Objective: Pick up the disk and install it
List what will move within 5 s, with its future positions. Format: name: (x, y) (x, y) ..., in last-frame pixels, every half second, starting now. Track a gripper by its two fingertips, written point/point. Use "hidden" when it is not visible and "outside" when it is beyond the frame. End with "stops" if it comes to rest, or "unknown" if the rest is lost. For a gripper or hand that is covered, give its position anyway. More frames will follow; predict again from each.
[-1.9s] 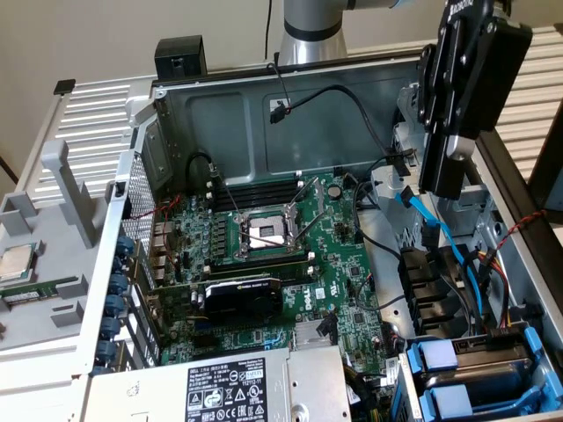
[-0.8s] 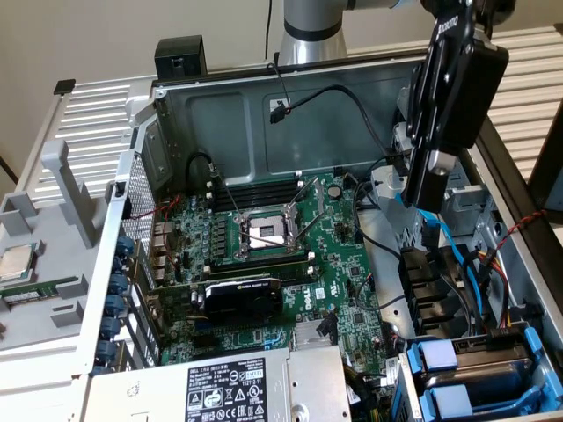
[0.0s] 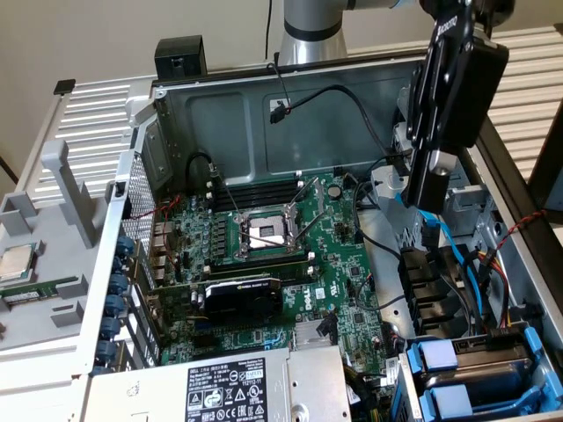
black Robotiq gripper: (429, 212)/(414, 201) (433, 214)/(418, 204) (433, 219)/(419, 208) (431, 224)/(419, 213) (430, 229)/(419, 216) (428, 230)/(417, 217) (425, 230)/(415, 218) stops

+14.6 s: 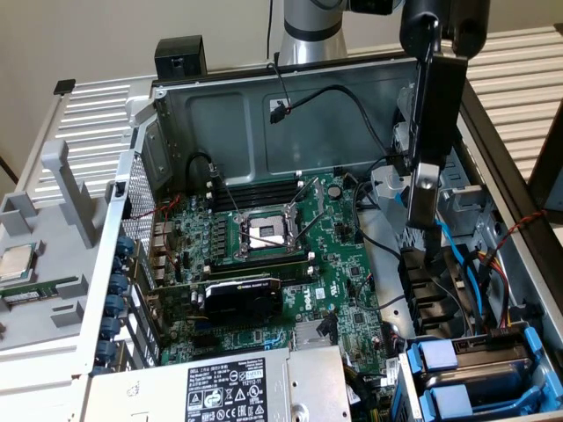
black Robotiq gripper: (421, 228)/(420, 223) (422, 225)/(421, 221) (424, 223)/(423, 219) (425, 221)/(424, 216) (426, 218)/(426, 214) (425, 217)/(425, 213) (425, 216)/(424, 212) (422, 221)/(422, 217) (421, 226)/(420, 222) (420, 230)/(418, 225) (420, 231)/(418, 227)

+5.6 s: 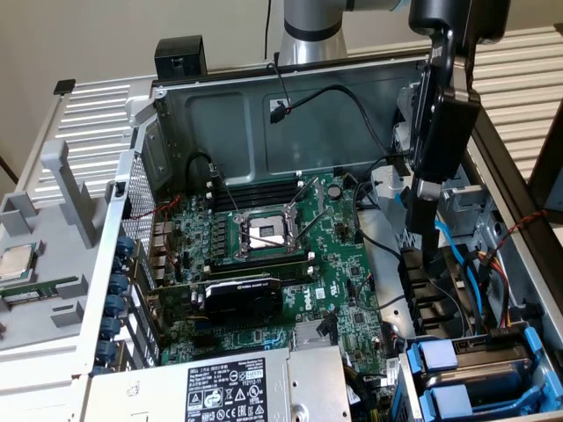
black SATA power connector: (430, 239) (433, 231) (435, 226) (435, 223) (435, 221) (435, 221) (435, 221) (437, 225) (441, 230) (444, 235) (451, 246)
black Robotiq gripper: (420, 232)/(418, 228) (423, 224)/(421, 219) (425, 218)/(423, 214) (424, 216)/(423, 211) (424, 214)/(422, 209) (424, 214)/(422, 209) (425, 214)/(422, 209) (427, 218)/(425, 214) (431, 223)/(428, 219) (435, 229)/(432, 225) (441, 240)/(439, 236)

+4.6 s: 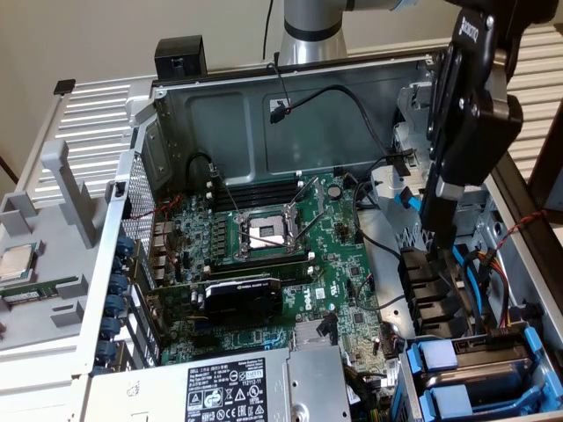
black SATA power connector: (445, 236) (453, 248) (458, 254) (463, 257) (465, 259) (467, 261) (469, 263) (471, 265) (473, 270) (476, 276) (477, 278)
black Robotiq gripper: (435, 230)/(433, 226) (443, 243)/(440, 239) (449, 250)/(446, 246) (454, 253)/(450, 249) (456, 256)/(452, 251) (458, 258)/(454, 254) (460, 261)/(455, 256) (462, 263)/(457, 259) (464, 269)/(459, 264) (467, 276)/(462, 271) (469, 278)/(463, 274)

